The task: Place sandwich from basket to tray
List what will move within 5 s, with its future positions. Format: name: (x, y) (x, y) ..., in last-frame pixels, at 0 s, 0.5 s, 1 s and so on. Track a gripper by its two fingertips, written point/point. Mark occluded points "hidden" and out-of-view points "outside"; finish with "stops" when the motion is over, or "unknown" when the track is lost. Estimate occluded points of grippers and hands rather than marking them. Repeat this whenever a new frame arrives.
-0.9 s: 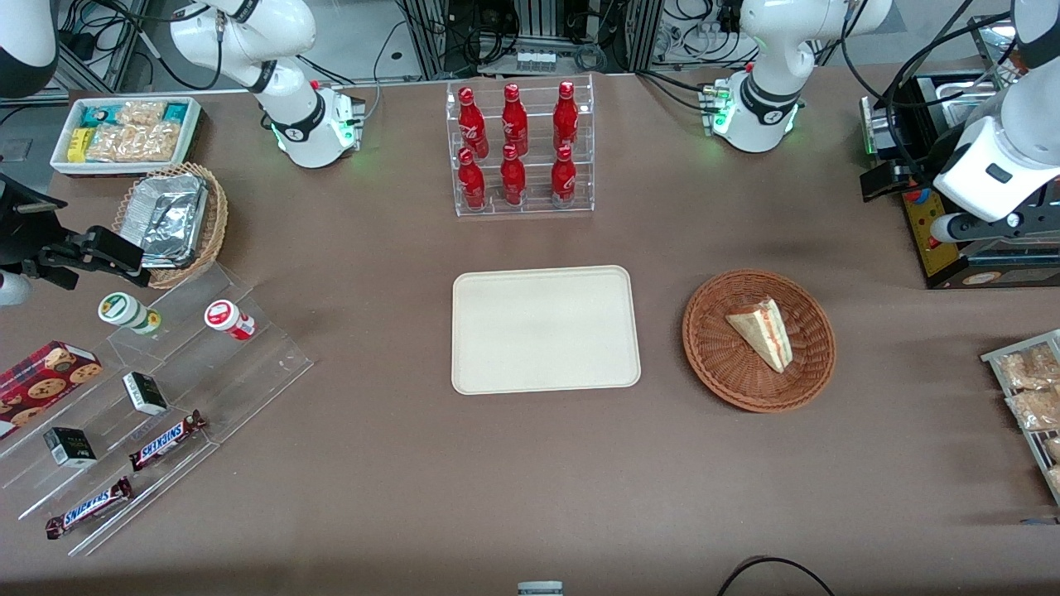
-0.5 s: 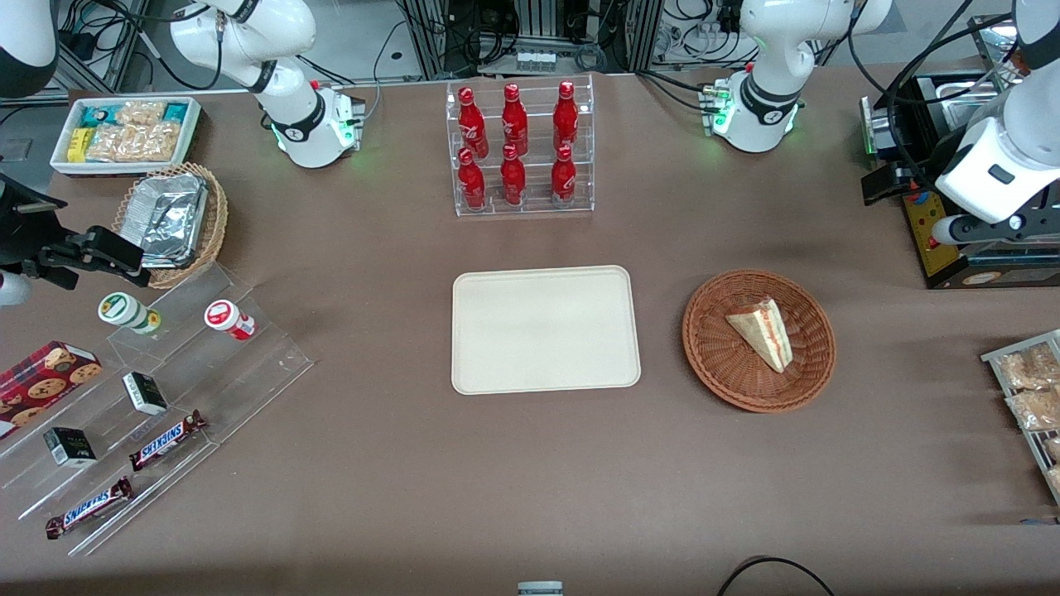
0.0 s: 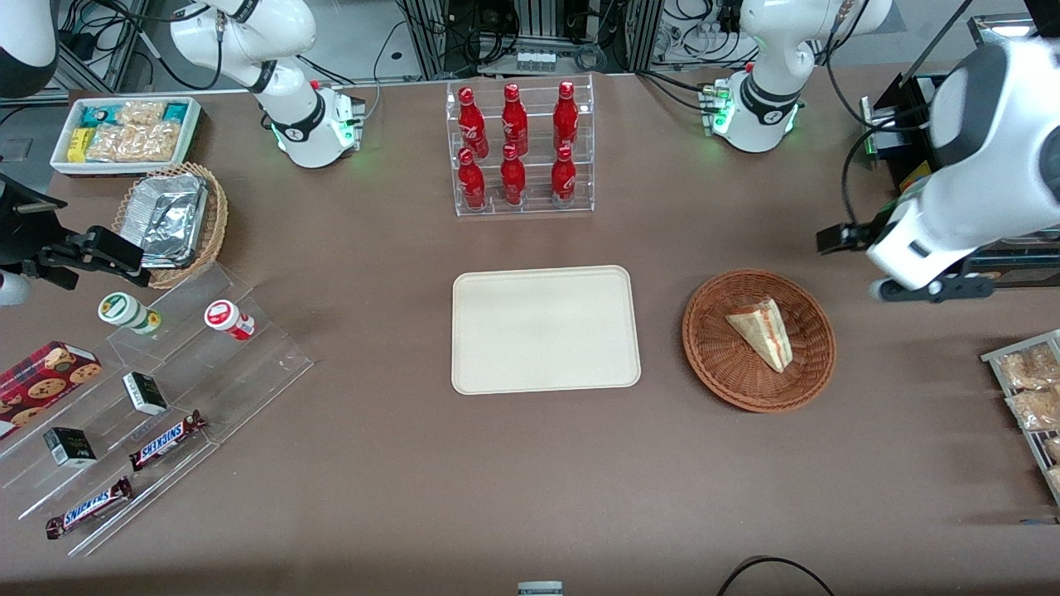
triangular sandwich: (762, 333) (762, 333) (762, 333) (762, 333) (762, 333) (756, 331) (741, 328) (726, 324) (676, 325) (613, 327) (565, 330)
gripper: (827, 247)/(888, 243) (781, 285)/(834, 284) (762, 306)/(807, 294) (747, 321)/(782, 295) (744, 330)/(777, 303) (745, 326)/(768, 307) (757, 316)/(767, 309) (737, 290)/(744, 287) (668, 291)/(676, 289) (605, 296)/(612, 294) (555, 302)/(562, 300)

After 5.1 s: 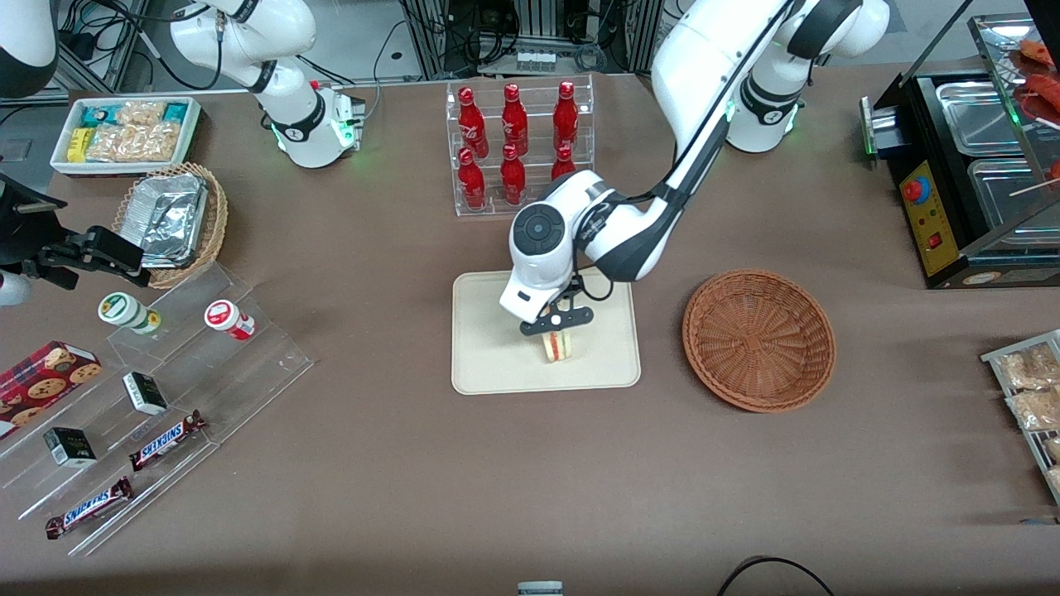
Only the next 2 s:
gripper: (547, 304)/(554, 303) (533, 311)/(552, 307) (526, 300)/(572, 289) (596, 291)/(647, 283) (711, 284)/(767, 284)

